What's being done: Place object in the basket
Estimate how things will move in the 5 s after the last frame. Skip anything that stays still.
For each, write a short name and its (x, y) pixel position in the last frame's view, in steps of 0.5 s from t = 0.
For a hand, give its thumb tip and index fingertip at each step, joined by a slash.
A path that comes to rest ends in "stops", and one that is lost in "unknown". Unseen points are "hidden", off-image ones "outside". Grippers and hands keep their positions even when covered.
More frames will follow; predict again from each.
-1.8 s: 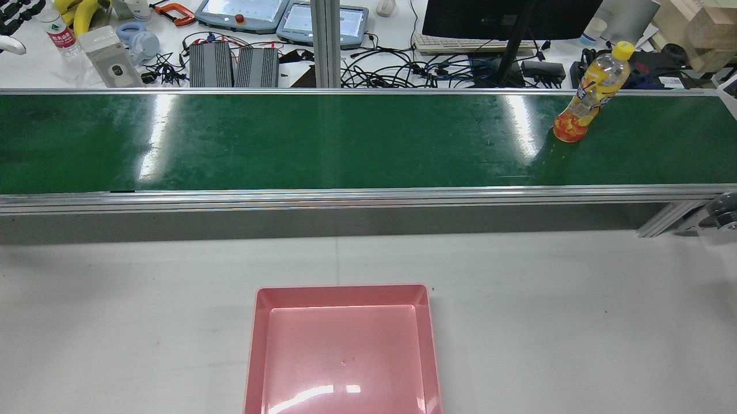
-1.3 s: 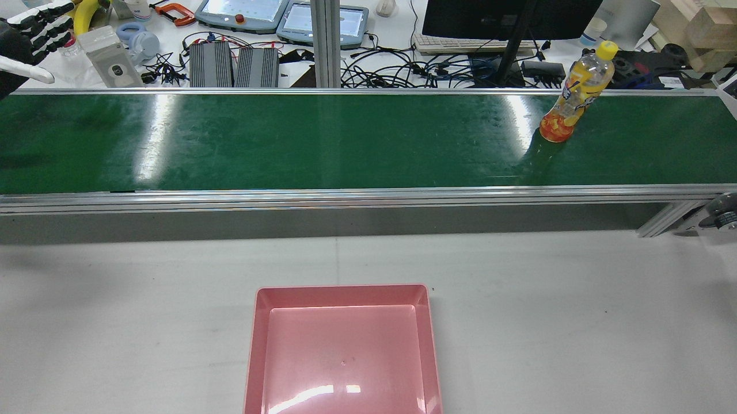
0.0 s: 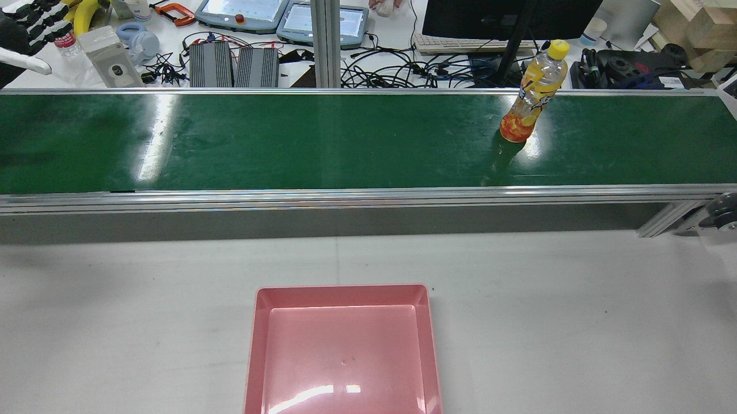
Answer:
orange drink bottle with yellow cap: (533, 93) (518, 92) (502, 92) (486, 92) (470, 92) (453, 92) (436, 92) (418, 91) (401, 91) (384, 91) (366, 90)
black and white robot hand: (50, 70)/(60, 1) (48, 70)/(60, 0) (48, 69)/(59, 0) (49, 68)/(61, 0) (48, 64)/(61, 0) (44, 60)/(57, 0) (40, 56)/(54, 0) (41, 58)/(56, 0) (41, 62)/(57, 0) (39, 63)/(54, 0) (51, 67)/(64, 0)

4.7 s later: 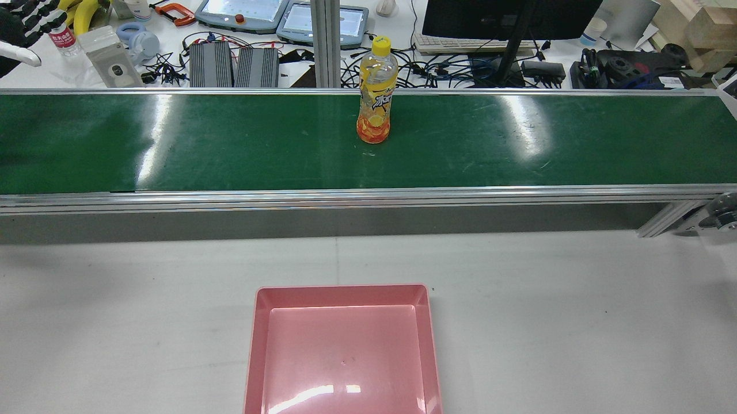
orange drink bottle with yellow cap: (377, 91) (359, 90) (341, 90) (323, 90) (306, 90) (289, 90) (270, 90) (254, 90) (238, 89) (232, 86) (239, 82)
black and white robot hand: (39, 63)/(54, 0) (60, 70)/(73, 0) (96, 73)/(113, 0) (122, 75)/(143, 1) (144, 79)/(169, 3) (160, 84)/(188, 8) (175, 86)/(204, 10) (210, 101)/(239, 22) (224, 106)/(256, 29) (250, 102)/(271, 49) (264, 83)/(270, 60)

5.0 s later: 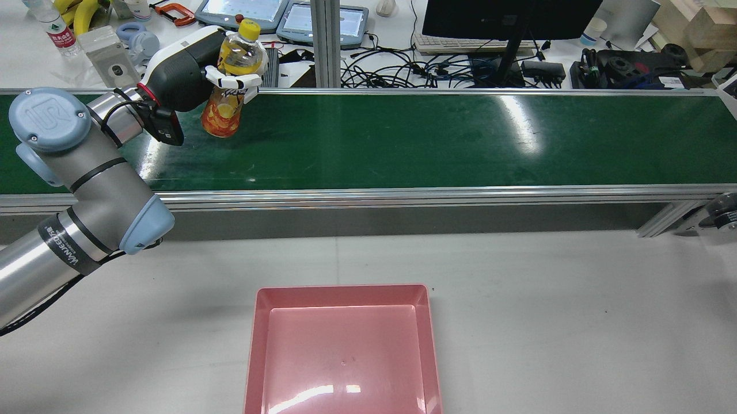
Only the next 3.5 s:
orange drink bottle with yellow cap: (234, 80) (301, 105) (337, 146) (380, 242) (375, 294) (358, 312) (325, 325) (295, 342)
black and white robot hand: (258, 80)/(264, 58) (330, 111)/(336, 84) (360, 165)/(374, 126) (402, 274)/(422, 223) (387, 334)/(418, 269) (352, 360)/(415, 289) (334, 364)/(424, 263) (327, 367)/(425, 243)

